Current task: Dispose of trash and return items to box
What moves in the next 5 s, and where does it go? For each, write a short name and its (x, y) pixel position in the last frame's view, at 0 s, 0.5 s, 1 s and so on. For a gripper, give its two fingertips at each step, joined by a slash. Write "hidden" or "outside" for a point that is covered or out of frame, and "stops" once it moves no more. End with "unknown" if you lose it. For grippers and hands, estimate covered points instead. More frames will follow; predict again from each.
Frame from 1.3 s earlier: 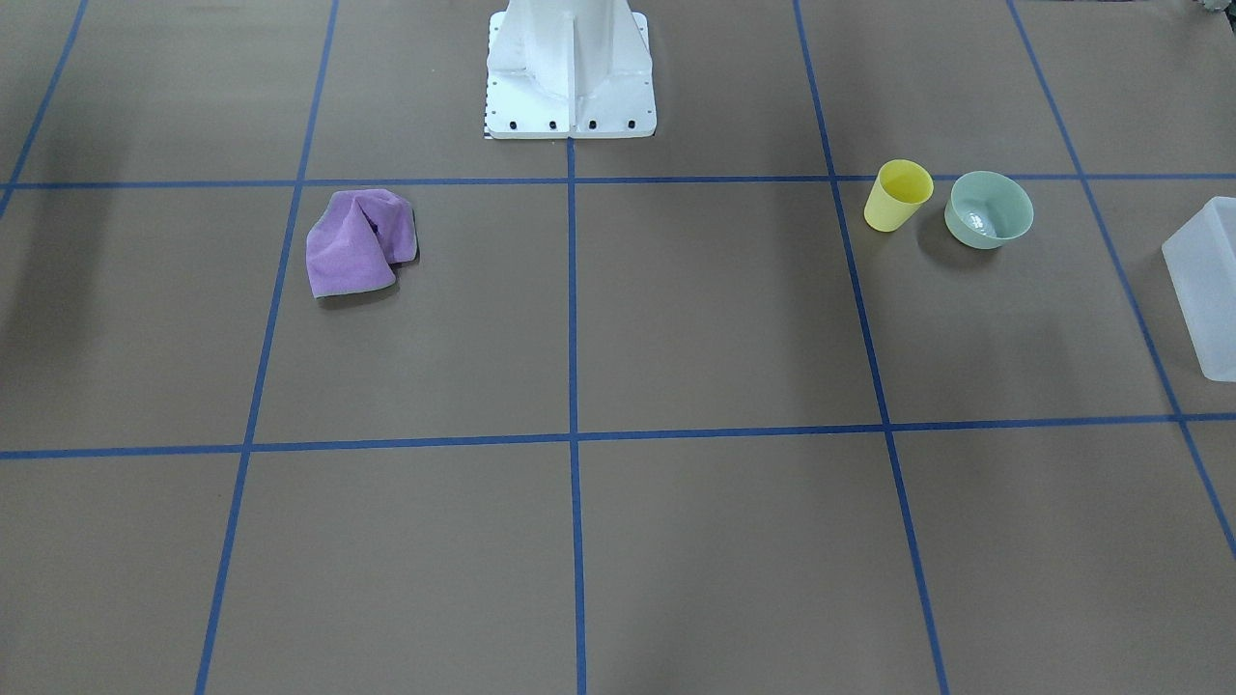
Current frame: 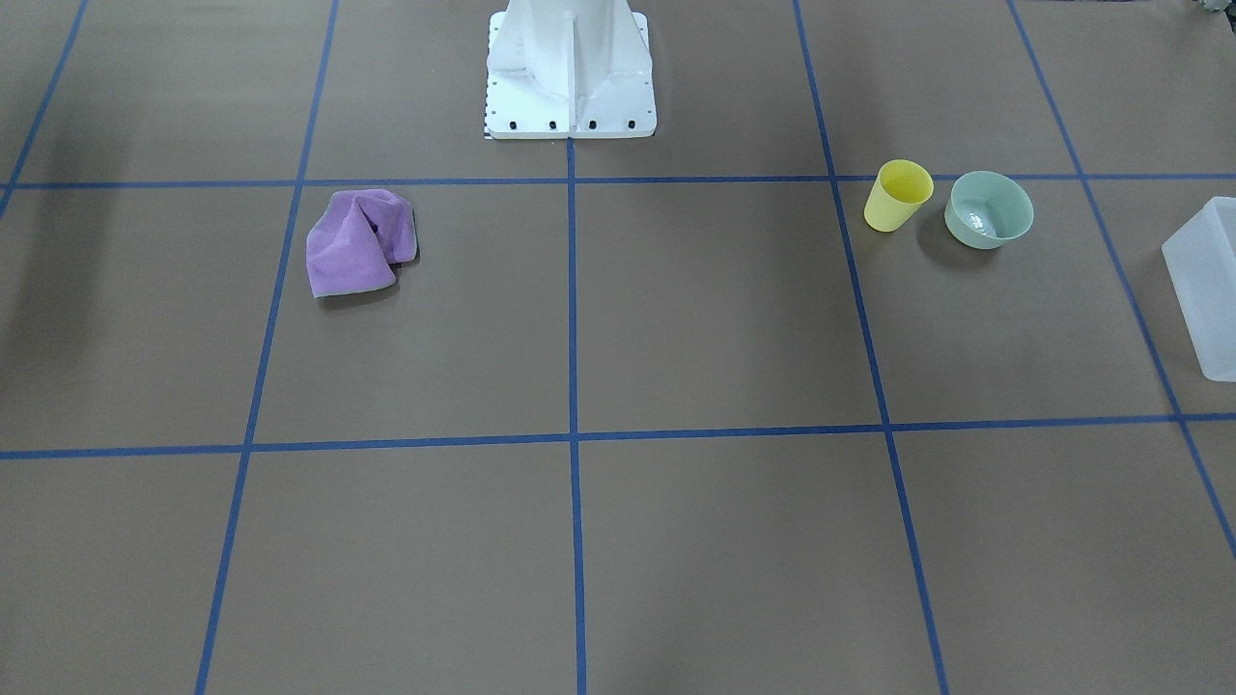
yellow cup: (896, 195) (896, 195) (896, 195) (896, 195) (896, 195) (896, 195) (896, 195) (896, 195) (895, 192) (917, 180) (1000, 162)
robot's left gripper: outside outside outside outside/(1234, 168) (1152, 208)/(1087, 188) (1030, 219)/(971, 204) (972, 214)/(916, 200) (968, 200)/(914, 183) (942, 198)/(917, 190) (928, 182)/(927, 181) (1002, 154)/(1000, 154)

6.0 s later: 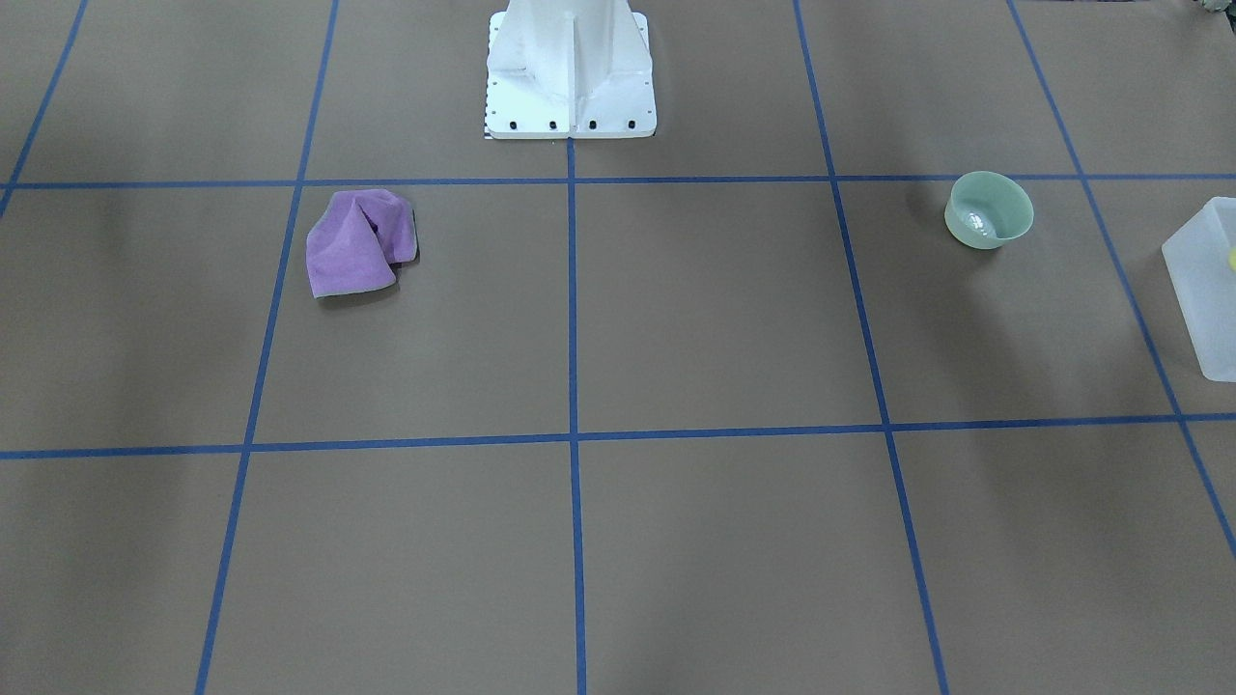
robot's left gripper: outside outside outside outside outside outside outside (1209, 206)/(1143, 197) (1108, 221)/(1048, 210) (1068, 240)/(1017, 229) (1044, 237)/(1004, 226)

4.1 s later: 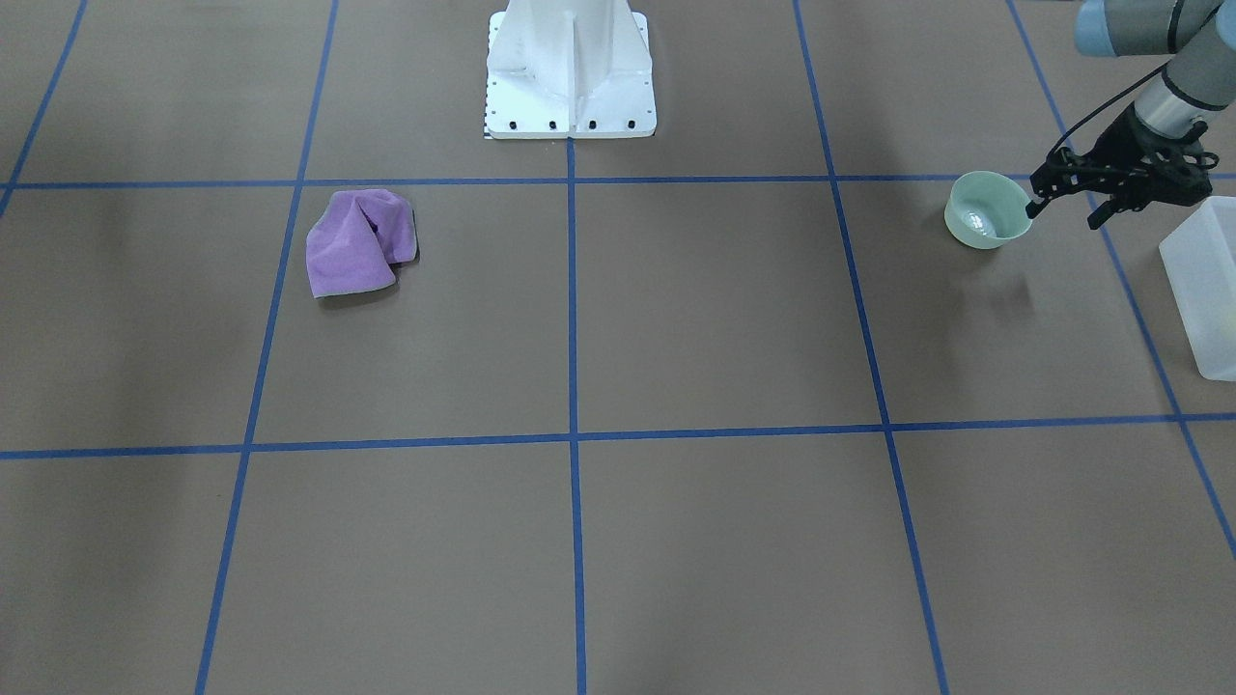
pale green bowl: (989, 208) (985, 212) (981, 216) (1003, 211) (1055, 195) hidden hidden hidden hidden hidden hidden
robot's left gripper: (1096, 226)/(1037, 215) (1064, 240)/(1015, 229) (1039, 236)/(1003, 226) (1012, 226)/(1011, 225) (1074, 207)/(1073, 207) (1234, 219)/(1233, 218) outside outside outside outside outside

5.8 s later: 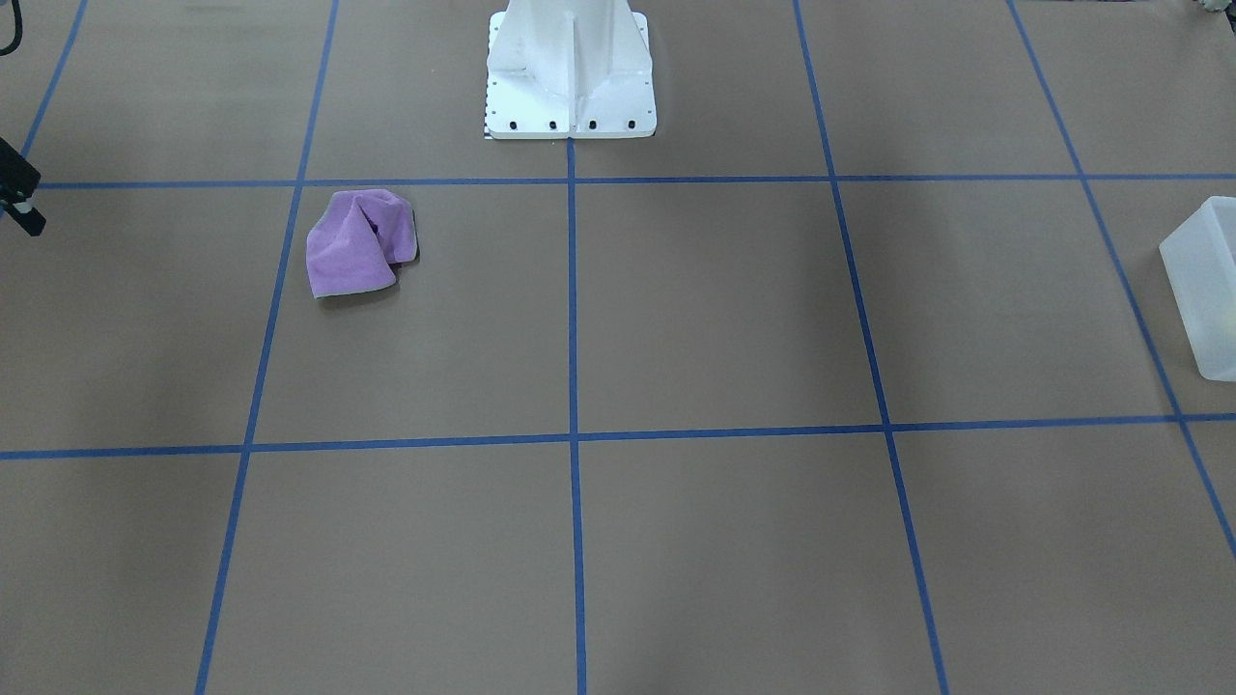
purple cloth: (359, 241) (359, 241) (359, 242) (358, 245) (358, 247) (324, 249) (185, 249) hidden hidden hidden hidden
robot's right gripper: (54, 224)/outside (214, 235)/(139, 234) (339, 202)/(276, 200) (398, 204)/(354, 203) (380, 221)/(373, 221) (326, 213)/(324, 213) (127, 211)/(123, 211) outside outside outside outside

